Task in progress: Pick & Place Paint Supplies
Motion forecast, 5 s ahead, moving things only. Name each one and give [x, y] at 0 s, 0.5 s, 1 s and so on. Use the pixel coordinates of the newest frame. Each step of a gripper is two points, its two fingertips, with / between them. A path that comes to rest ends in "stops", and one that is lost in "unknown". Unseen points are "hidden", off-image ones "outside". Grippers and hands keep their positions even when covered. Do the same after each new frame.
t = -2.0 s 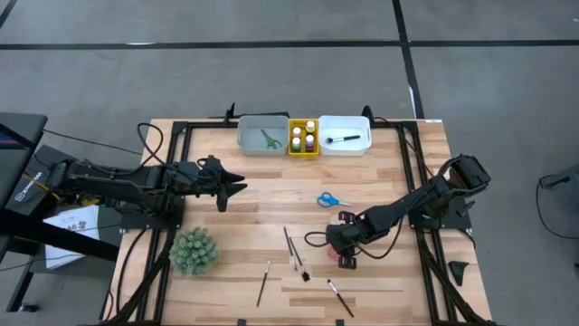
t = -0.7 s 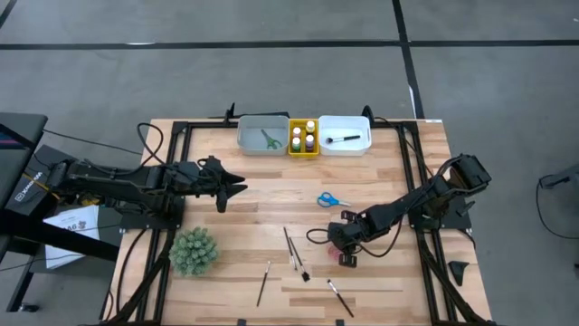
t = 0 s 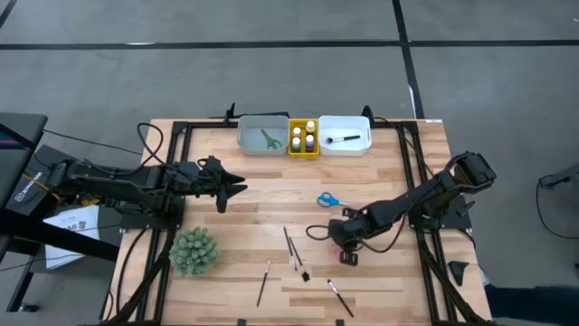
pink scissors: [343, 247] [334, 228] [319, 205] [298, 178] [290, 173] [283, 168] [277, 163] [277, 161] [277, 159] [275, 157] [266, 143]
robot's left gripper: [245, 180]/[248, 186] [245, 180]/[248, 186] [247, 179]/[249, 185] [263, 181]/[265, 186] [269, 168]/[273, 176] [267, 157]/[272, 164] [268, 158]/[272, 163] [270, 160]/[270, 160] [268, 156]/[268, 156] [266, 159]/[266, 159] [256, 143]/[256, 143]
robot's right gripper: [338, 245]/[338, 245] [331, 223]/[331, 223] [311, 198]/[311, 198] [291, 163]/[291, 163] [283, 157]/[283, 157] [278, 156]/[278, 156] [273, 156]/[273, 156] [273, 156]/[273, 156] [270, 160]/[271, 154] [293, 169]/[295, 163] [307, 187]/[308, 182]

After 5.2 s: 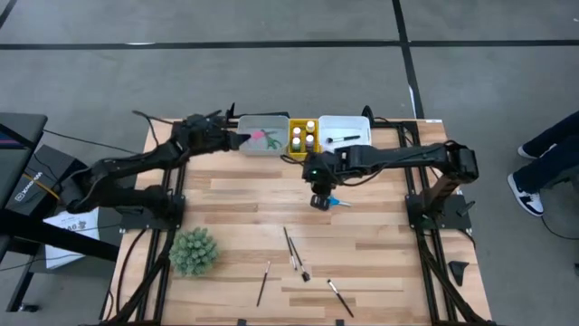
robot's left gripper: [250, 137]/[251, 137] [255, 134]/[255, 134] [258, 133]/[258, 133] [258, 136]/[258, 135] [258, 136]/[258, 135] [257, 135]/[258, 134] [257, 132]/[259, 132] [258, 131]/[260, 130] [255, 114]/[256, 115] [253, 142]/[253, 143] [256, 187]/[256, 188]
robot's right gripper: [312, 189]/[314, 184] [323, 181]/[325, 176] [325, 176]/[327, 172] [325, 176]/[327, 172] [325, 176]/[327, 171] [325, 176]/[327, 171] [324, 176]/[326, 171] [323, 175]/[325, 171] [323, 177]/[324, 172] [323, 197]/[323, 192] [333, 211]/[334, 206]

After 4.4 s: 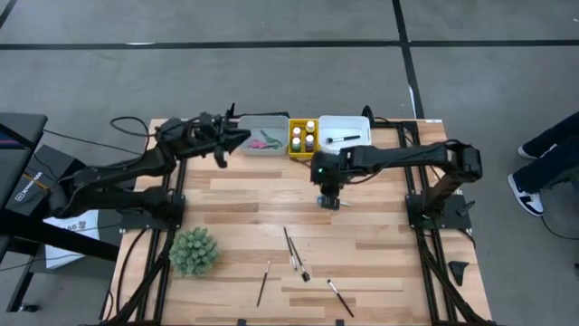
robot's left gripper: [251, 132]/[252, 134] [257, 182]/[257, 183] stops
robot's right gripper: [321, 191]/[322, 186] [330, 209]/[331, 204] [327, 213]/[327, 208] [327, 213]/[326, 208] [324, 207]/[323, 202] [322, 213]/[321, 208] [323, 212]/[322, 207] [324, 210]/[324, 205] stops

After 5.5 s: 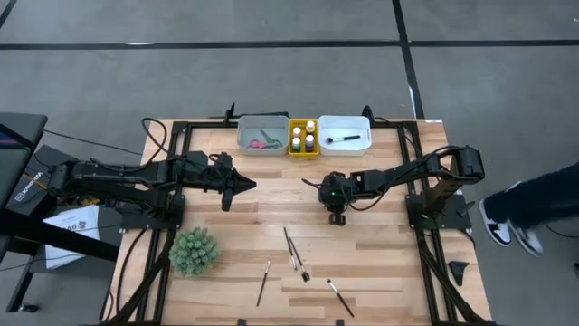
robot's left gripper: [256, 185]/[256, 185] [256, 185]/[256, 185] [256, 185]/[256, 185] [256, 185]/[256, 185] [257, 183]/[257, 184] [277, 184]/[279, 189] [287, 177]/[290, 181] [287, 167]/[290, 170] [289, 169]/[290, 172] stops
robot's right gripper: [324, 207]/[324, 202] [326, 209]/[326, 204] [329, 210]/[329, 208] [330, 211]/[330, 211] [313, 198]/[313, 198] [301, 182]/[301, 182] [298, 181]/[298, 181] [295, 181]/[295, 181] stops

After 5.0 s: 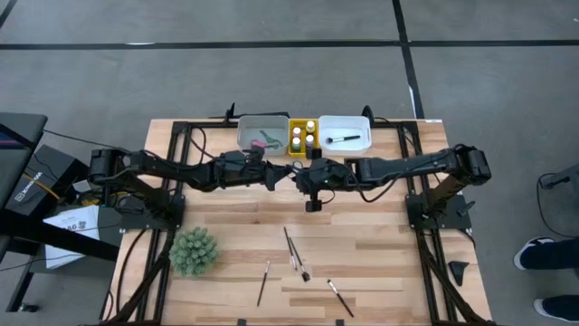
blue scissors: [300, 170] [300, 169] [299, 168] [295, 161] [259, 140] [249, 139] [251, 136] [253, 137] [253, 137] [257, 142] [259, 145]
robot's left gripper: [292, 169]/[293, 170] [291, 171]/[293, 172] [291, 170]/[292, 170] [285, 159]/[285, 159] [252, 143]/[252, 143] [239, 145]/[240, 145] [243, 140]/[243, 140] [246, 140]/[246, 139] [246, 140]/[246, 139] [245, 137]/[247, 135] [252, 136]/[253, 134]
robot's right gripper: [292, 179]/[292, 179] [292, 178]/[292, 178] [291, 180]/[291, 179] [297, 188]/[297, 182] [305, 188]/[306, 183] [305, 183]/[306, 177] stops

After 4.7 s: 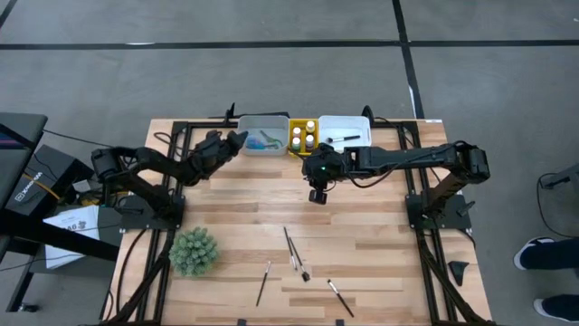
black-handled paintbrush: [340, 298] [340, 298] [340, 298] [340, 298] [340, 298] [340, 298] [340, 298] [340, 298] [341, 298] [331, 284] [316, 248]
robot's left gripper: [246, 135]/[248, 133] [255, 137]/[256, 136] [259, 150]/[258, 152] [263, 173]/[262, 175] [262, 177]/[262, 179] [261, 182]/[261, 183] [262, 187]/[262, 189] [262, 189]/[262, 191] [262, 190]/[262, 192] [262, 192]/[262, 194] [261, 206]/[260, 209]
robot's right gripper: [304, 179]/[305, 174] [304, 179]/[305, 174] [308, 186]/[310, 182] [330, 218]/[333, 214] [338, 247]/[341, 244] [333, 280]/[337, 277] [327, 283]/[332, 281] [329, 284]/[333, 282] [331, 280]/[331, 280] [320, 267]/[320, 267] [309, 230]/[309, 230]

